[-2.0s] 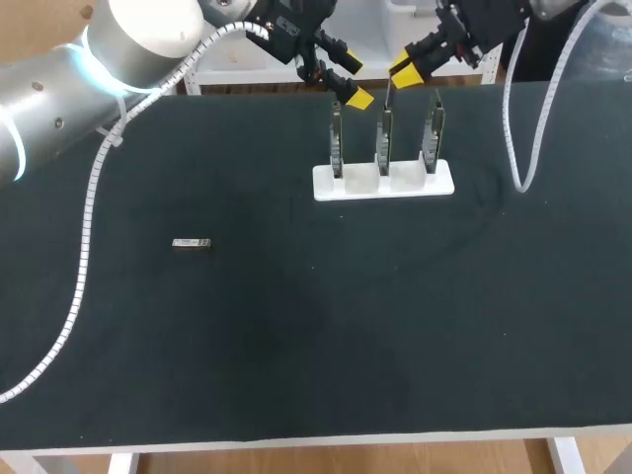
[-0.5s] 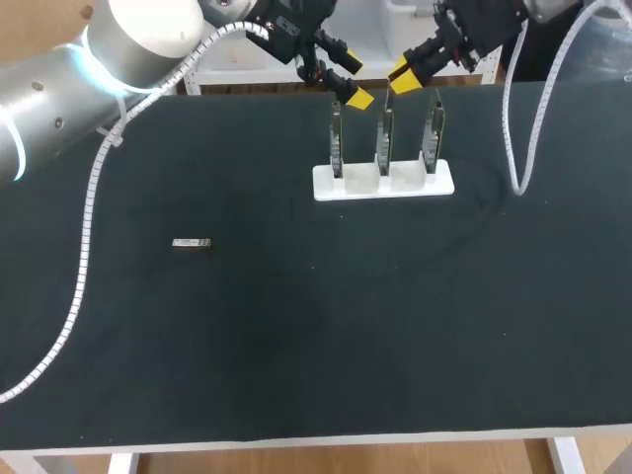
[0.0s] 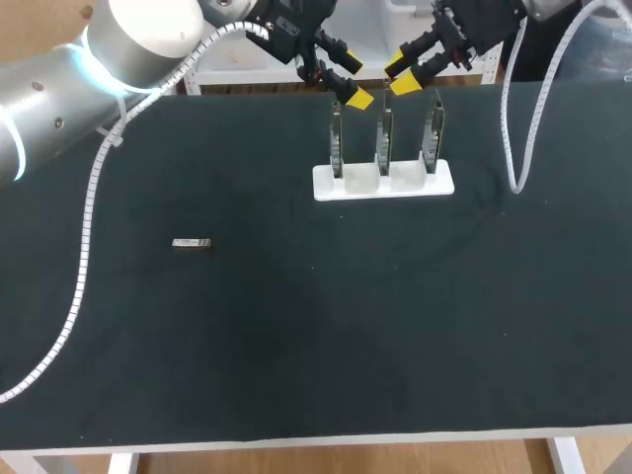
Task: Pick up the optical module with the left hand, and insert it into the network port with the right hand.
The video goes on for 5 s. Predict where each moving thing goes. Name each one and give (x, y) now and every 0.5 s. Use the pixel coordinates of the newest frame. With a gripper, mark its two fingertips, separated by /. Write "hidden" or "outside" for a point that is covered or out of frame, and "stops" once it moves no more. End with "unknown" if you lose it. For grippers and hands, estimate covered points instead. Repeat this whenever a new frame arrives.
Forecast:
robot's right gripper: (392, 87)/(387, 75) (397, 95)/(383, 62) (410, 90)/(396, 59) (416, 89)/(401, 58) (413, 82)/(406, 67) (402, 71)/(402, 71) (390, 66)/(390, 65) (382, 66)/(382, 66) (382, 73)/(382, 73) (382, 81)/(382, 81) (383, 86)/(383, 86)

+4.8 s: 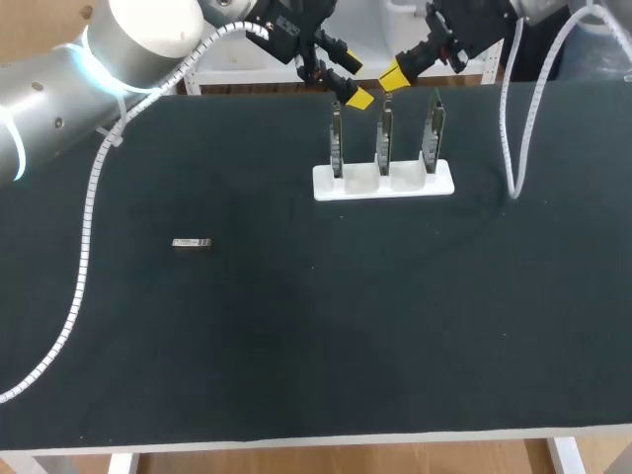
robot's right gripper: (382, 84)/(382, 84) (384, 90)/(384, 90) (385, 95)/(385, 95) (385, 96)/(385, 96) (385, 87)/(385, 87) (405, 72)/(405, 72) (439, 71)/(439, 71) (465, 76)/(465, 76) (478, 76)/(478, 76) stops

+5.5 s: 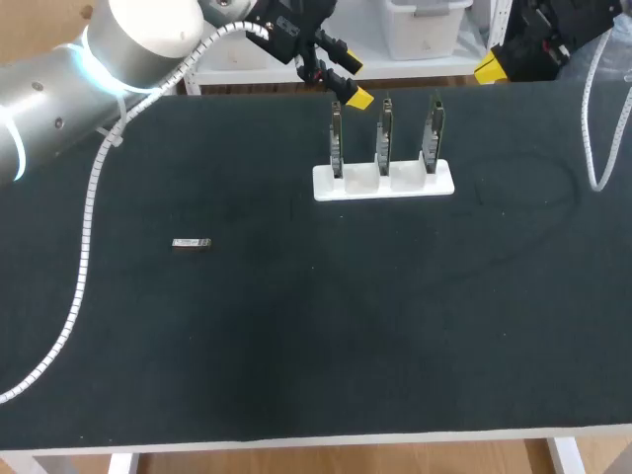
robot's left gripper: (359, 71)/(367, 102) (359, 71)/(367, 102) (359, 69)/(367, 100) (349, 45)/(353, 81) (279, 59)/(267, 96) (237, 79)/(216, 112) (227, 83)/(207, 118) (242, 96)/(214, 136) (204, 140)/(183, 175) (198, 183)/(174, 218) (201, 183)/(178, 219)
robot's right gripper: (476, 77)/(476, 77) (477, 81)/(472, 70) (483, 91)/(467, 60) stops

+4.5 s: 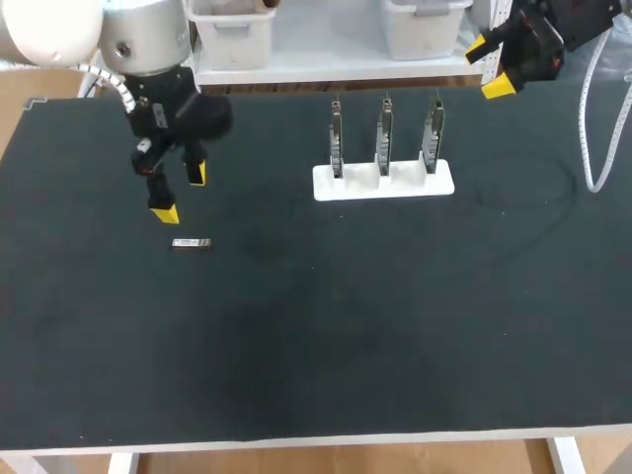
robot's left gripper: (198, 183)/(174, 218) (201, 183)/(178, 219) (212, 182)/(192, 223) (189, 192)/(176, 234) (183, 203)/(173, 245) (176, 207)/(170, 247) (190, 217)/(183, 257) (193, 210)/(187, 249) (193, 208)/(187, 247) (181, 222)/(179, 262) (173, 226)/(171, 266)

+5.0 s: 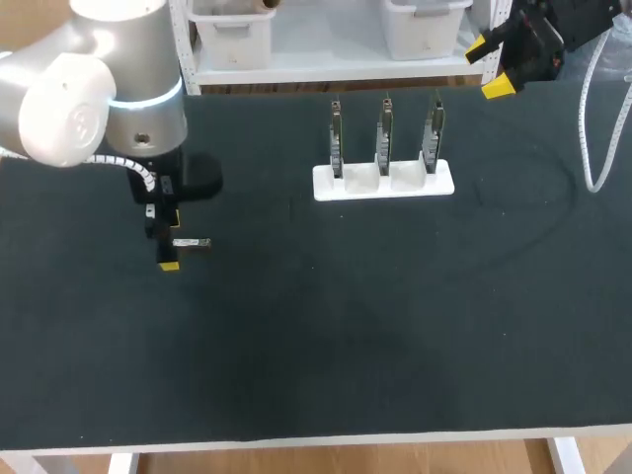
silver optical module: (192, 243) (192, 243) (192, 243) (192, 243) (192, 243) (192, 243) (191, 241) (183, 234) (152, 199) (151, 190) (155, 178)
robot's left gripper: (173, 226)/(171, 266) (175, 227)/(173, 267) (179, 226)/(177, 265) (179, 226)/(178, 264) (182, 227)/(180, 264) (182, 232)/(181, 259) (175, 241)/(175, 246) (174, 241)/(173, 245) (141, 204)/(138, 208) (142, 198)/(139, 202) (144, 197)/(141, 200)

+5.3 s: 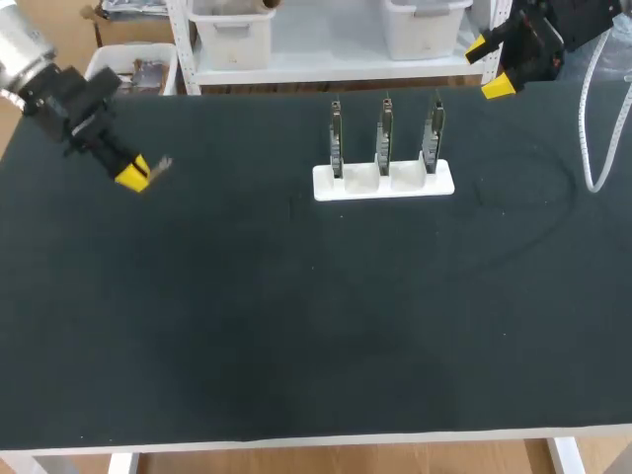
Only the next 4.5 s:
silver optical module: (157, 172) (171, 120) (169, 129) (181, 112) (208, 77) (243, 59) (258, 59) (255, 51) (291, 35) (339, 27)
robot's left gripper: (149, 179)/(146, 183) (172, 135)/(169, 139) (168, 143)/(164, 147) (168, 132)/(165, 137) (211, 90)/(209, 96) (251, 71)/(250, 77) (267, 74)/(266, 80) (257, 77)/(255, 82) (301, 48)/(300, 54) (344, 37)/(344, 43)

